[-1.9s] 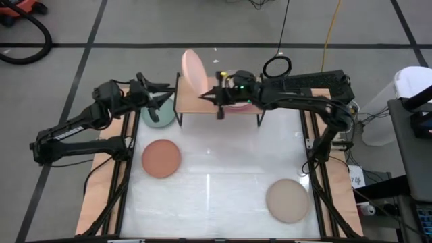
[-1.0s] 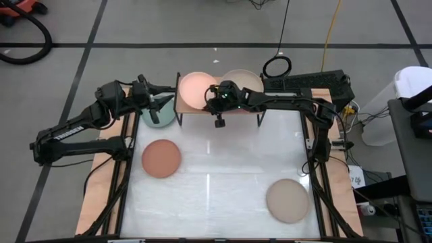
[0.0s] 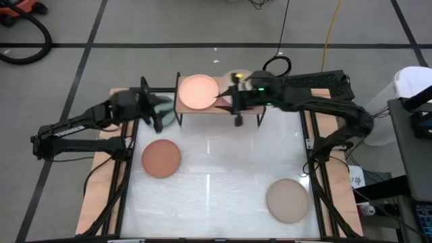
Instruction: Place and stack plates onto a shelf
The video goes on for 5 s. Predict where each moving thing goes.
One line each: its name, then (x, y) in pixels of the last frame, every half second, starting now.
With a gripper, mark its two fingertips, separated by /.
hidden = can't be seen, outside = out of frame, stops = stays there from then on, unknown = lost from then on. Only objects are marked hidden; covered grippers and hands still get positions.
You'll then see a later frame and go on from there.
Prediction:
terracotta plate: (161, 159) (161, 159) (161, 159) (162, 159) (165, 163) (187, 152) (201, 108) (201, 86) (198, 89) stops
robot's left gripper: (173, 101)/(175, 108) (177, 143)/(176, 150) (179, 143)/(176, 150) (178, 143)/(175, 149) (178, 148)/(177, 149) (187, 137)/(187, 137) (192, 87)/(192, 87) (185, 72)/(185, 72) (184, 71)/(186, 73) (181, 52)/(184, 57) (181, 85)/(182, 91)
robot's right gripper: (215, 105)/(214, 98) (241, 115)/(240, 106) (235, 124)/(234, 116) (233, 126)/(232, 118) (233, 126)/(232, 118) (233, 126)/(232, 118) (246, 121)/(245, 113) (250, 121)/(249, 113) (250, 122)/(249, 114) (253, 136)/(251, 129) (269, 170)/(267, 165)

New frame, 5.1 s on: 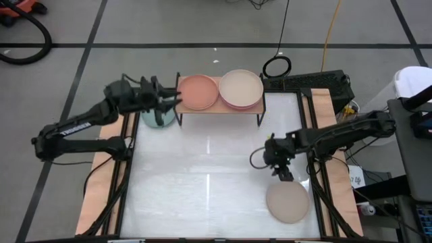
beige plate: (288, 200) (288, 200) (288, 200) (263, 164) (238, 128) (214, 96) (197, 84) (196, 89) stops
robot's left gripper: (181, 92)/(182, 98) (184, 98)/(185, 104) (184, 98)/(185, 104) (184, 98)/(185, 104) (182, 96)/(183, 102) (170, 92)/(171, 98) (172, 94)/(173, 101) (173, 98)/(174, 104) (173, 101)/(175, 107) (163, 120)/(166, 124) (163, 120)/(166, 125)
robot's right gripper: (272, 174)/(270, 169) (275, 181)/(274, 176) (277, 183)/(276, 178) (276, 179)/(276, 179) (246, 150)/(246, 150) (231, 64)/(231, 64) (209, 68)/(209, 68) (207, 72)/(208, 71) (210, 67)/(212, 63) (225, 70)/(227, 64) (238, 87)/(239, 81)

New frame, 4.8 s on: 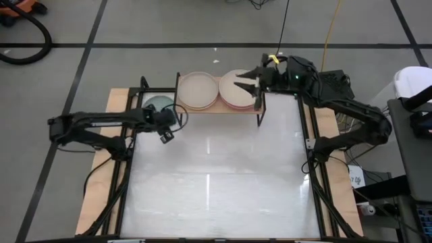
teal plate: (159, 111) (159, 111) (158, 111) (154, 108) (149, 98) (174, 92) (198, 87) stops
robot's left gripper: (163, 121)/(166, 126) (165, 119)/(168, 124) (160, 123)/(164, 128) (162, 127)/(162, 127) (160, 105)/(160, 105) (194, 90)/(194, 90) (202, 103)/(202, 103) (202, 102)/(202, 106) (197, 94)/(198, 98) (169, 96)/(171, 100) (160, 106)/(161, 110)
robot's right gripper: (235, 82)/(236, 76) (241, 88)/(242, 82) (243, 87)/(244, 82) (243, 87)/(244, 81) (243, 86)/(244, 80) (244, 82)/(246, 76) (250, 82)/(252, 76) (250, 83)/(252, 77) (254, 90)/(256, 84) (292, 94)/(293, 88) (299, 107)/(300, 104)

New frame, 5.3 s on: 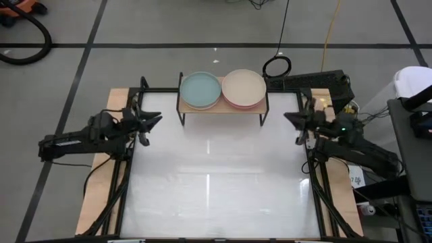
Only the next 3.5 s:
robot's left gripper: (162, 113)/(163, 116) (170, 124)/(171, 127) stops
robot's right gripper: (285, 113)/(286, 112) (275, 119)/(275, 119) stops

